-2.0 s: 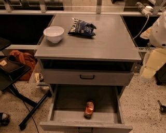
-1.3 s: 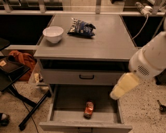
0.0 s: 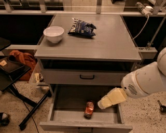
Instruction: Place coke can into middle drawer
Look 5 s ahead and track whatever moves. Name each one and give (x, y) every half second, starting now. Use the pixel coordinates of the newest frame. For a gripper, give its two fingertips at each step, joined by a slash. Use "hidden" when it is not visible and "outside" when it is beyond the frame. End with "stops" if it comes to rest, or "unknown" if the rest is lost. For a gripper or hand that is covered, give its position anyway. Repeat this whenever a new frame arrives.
robot gripper: (101, 108)/(99, 103) (93, 113)/(91, 109) (81, 121)/(80, 117) (76, 122)/(76, 119) (74, 122)/(75, 119) (73, 119)/(74, 117) (75, 110)/(76, 110) (77, 103)/(78, 104) (78, 100)/(79, 104) stops

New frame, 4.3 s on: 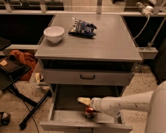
red coke can: (89, 109) (89, 109) (89, 109) (89, 109) (89, 109) (88, 109) (86, 108) (86, 108) (83, 109) (79, 111) (80, 109)
robot gripper: (78, 99)/(80, 103) (77, 99)/(80, 104) (78, 100)/(80, 104) (78, 102)/(81, 106) (79, 104)/(81, 108) (80, 106)/(84, 109) (81, 106)/(85, 109) (81, 106)/(85, 109) (78, 108)/(82, 109) (74, 111)/(77, 109) (75, 110)/(78, 106)

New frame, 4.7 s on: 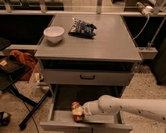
red coke can: (78, 111) (81, 107) (90, 103) (102, 98) (114, 94) (115, 82) (115, 70) (112, 55) (105, 41) (100, 32) (100, 31)
robot gripper: (73, 112)/(75, 109) (76, 109)/(79, 104) (85, 105)/(88, 99) (98, 100)/(101, 94) (110, 96)/(114, 90) (110, 85)/(115, 77) (110, 73)/(115, 65) (107, 59)/(112, 50) (100, 46)/(105, 36) (94, 35)/(100, 26) (94, 34)/(100, 26)

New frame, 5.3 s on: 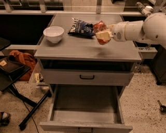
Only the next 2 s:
red coke can: (102, 33) (103, 35) (103, 36) (100, 39) (97, 42)
robot gripper: (96, 35)/(101, 28) (96, 38)/(102, 31) (97, 39)/(103, 32) (96, 42)/(102, 32) (94, 45)/(102, 32)

